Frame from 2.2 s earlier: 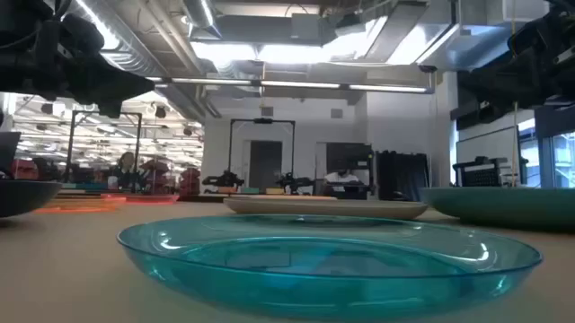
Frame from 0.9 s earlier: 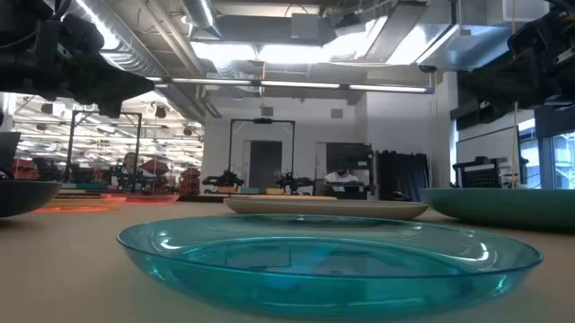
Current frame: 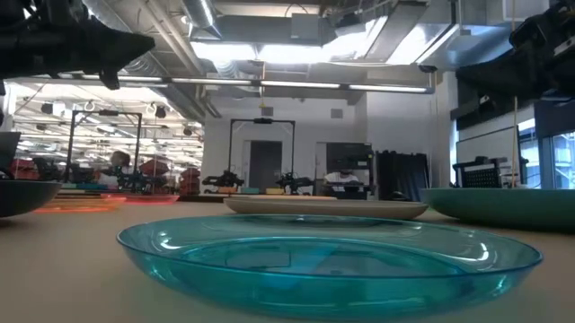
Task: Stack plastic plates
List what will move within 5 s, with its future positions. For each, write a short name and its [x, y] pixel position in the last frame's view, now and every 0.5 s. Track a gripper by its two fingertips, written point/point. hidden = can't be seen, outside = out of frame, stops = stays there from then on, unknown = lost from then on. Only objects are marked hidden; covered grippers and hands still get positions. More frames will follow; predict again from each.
dark green plate: [516, 207] [516, 207] [516, 207] [516, 207] [514, 205] [508, 196] [487, 190] [467, 184] [344, 118] [303, 172] [301, 187]
beige plate: [325, 209] [325, 209] [325, 209] [325, 209] [324, 209] [320, 209] [309, 209] [297, 208] stops
robot's left gripper: [154, 42]/[154, 41] [157, 33]/[157, 33] [176, 20]/[176, 19] stops
robot's right gripper: [459, 74]/[458, 75] [447, 89]/[446, 90] [426, 99]/[426, 99] [430, 142]/[427, 142] [448, 198]/[439, 194] [450, 205]/[447, 204] [443, 187]/[443, 187] [419, 142]/[419, 142] [353, 108]/[353, 108] [324, 156]/[324, 156] [313, 169]/[315, 170]

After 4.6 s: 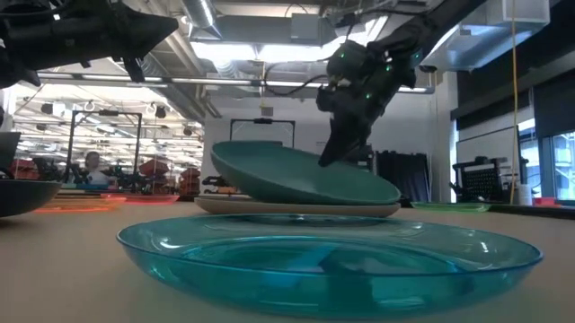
dark green plate: [304, 176] [301, 189] [305, 185] [300, 190] stops
black plate: [22, 197] [22, 197] [22, 197] [22, 197] [22, 197] [22, 197] [22, 197] [22, 197] [24, 199] [37, 199] [101, 144]
robot's left gripper: [179, 23]/[179, 23] [179, 24]/[179, 24] [204, 17]/[204, 17] outside [180, 80]/[175, 70] [107, 143]/[96, 137] [91, 165]/[74, 160] [67, 183]/[46, 178] [52, 209]/[32, 208] [39, 200]/[38, 200] [152, 126]/[152, 126]
robot's right gripper: [323, 164]/[323, 164] [313, 169]/[315, 171] [329, 117]/[324, 123] [387, 106]/[372, 112] [391, 105]/[376, 112] [387, 104]/[373, 110] [383, 108]/[370, 113] [383, 107]/[370, 113] [383, 108]/[371, 114] [390, 119]/[377, 123] [417, 116]/[402, 119]

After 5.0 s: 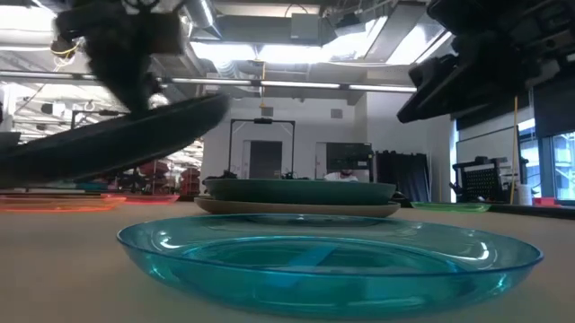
black plate: [101, 144] [270, 89] [311, 138] [306, 153] [301, 168] hidden hidden hidden hidden hidden hidden
robot's left gripper: [152, 126]/[152, 126] [240, 85]/[241, 85] [274, 128]/[275, 128] [274, 143]/[277, 142] [273, 143]/[279, 142] [278, 119]/[281, 116] [259, 104]/[259, 98] [261, 98]/[261, 92] stops
robot's right gripper: [417, 116]/[402, 119] [407, 115]/[395, 117] [406, 115]/[395, 118] [406, 115]/[395, 118] [407, 116]/[396, 119] [428, 128]/[413, 131] outside outside outside outside outside

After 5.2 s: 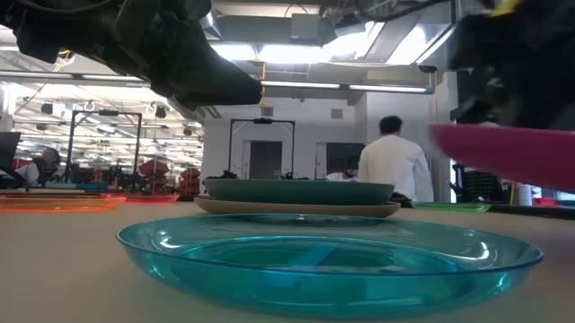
magenta plate: [526, 156] [394, 135] [343, 139] [300, 151] [305, 176] [306, 181] stops
robot's left gripper: [261, 98]/[261, 91] [261, 98]/[262, 91] [262, 95]/[262, 87] [263, 79]/[258, 67] [263, 80]/[258, 68] [263, 80]/[258, 68] [260, 89]/[255, 77] [280, 103]/[283, 92] [274, 128]/[280, 125] [251, 139]/[259, 138] [254, 174]/[262, 174]
robot's right gripper: [508, 153]/[508, 153] [391, 125]/[391, 125] [350, 119]/[351, 119] [327, 140]/[328, 140] [324, 157]/[327, 159] [328, 147]/[331, 149] [359, 126]/[360, 128] [416, 146]/[415, 145] [423, 150]/[423, 151] [418, 145]/[420, 145] [418, 145]/[420, 144]

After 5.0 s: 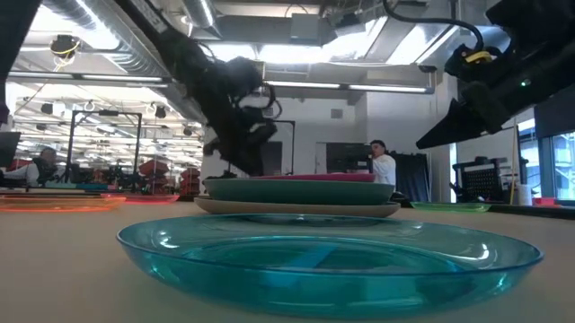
peach plate: hidden hidden hidden hidden [291, 153] [294, 127] [296, 135] [298, 155] [300, 158] [303, 175] [297, 178]
robot's left gripper: [254, 174]/[262, 174] [248, 193]/[256, 193] [247, 206]/[255, 206] [255, 201]/[256, 201] [261, 174]/[262, 174] [272, 115]/[273, 115] [286, 112]/[286, 111] [286, 137]/[286, 137] [286, 137]/[287, 137] [282, 140]/[285, 139] [207, 135]/[209, 135]
robot's right gripper: [418, 145]/[420, 144] [418, 145]/[421, 145] [418, 145]/[420, 145] [419, 154]/[421, 153] [419, 163]/[422, 161] [418, 161]/[420, 159] stops

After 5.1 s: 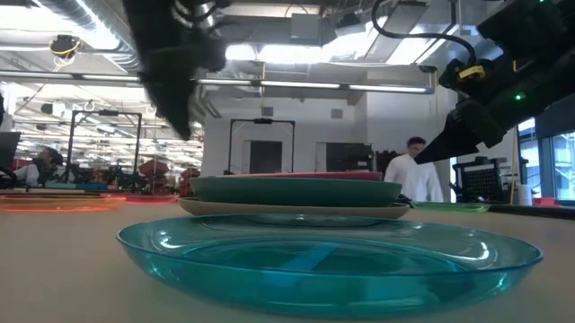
translucent orange plate: [59, 204] [59, 204] [59, 204] [90, 196] [123, 188] [183, 159] [281, 126] [290, 153] hidden hidden hidden
robot's left gripper: [187, 140]/[189, 140] [126, 168]/[128, 171] [96, 198]/[97, 203] [91, 209]/[92, 212] [102, 205]/[102, 205] [188, 147]/[188, 147] [272, 103]/[272, 103] [274, 141]/[274, 141] [276, 147]/[274, 146] [267, 75]/[261, 66] [229, 63]/[225, 53]
robot's right gripper: [416, 160]/[418, 158] [416, 159]/[418, 158] [416, 160]/[418, 159] [416, 160]/[418, 159] [416, 159]/[418, 158] [416, 159]/[418, 158] [416, 160]/[419, 159] [416, 160]/[419, 159] [416, 160]/[419, 159] [416, 158]/[420, 156] [419, 148]/[425, 144]

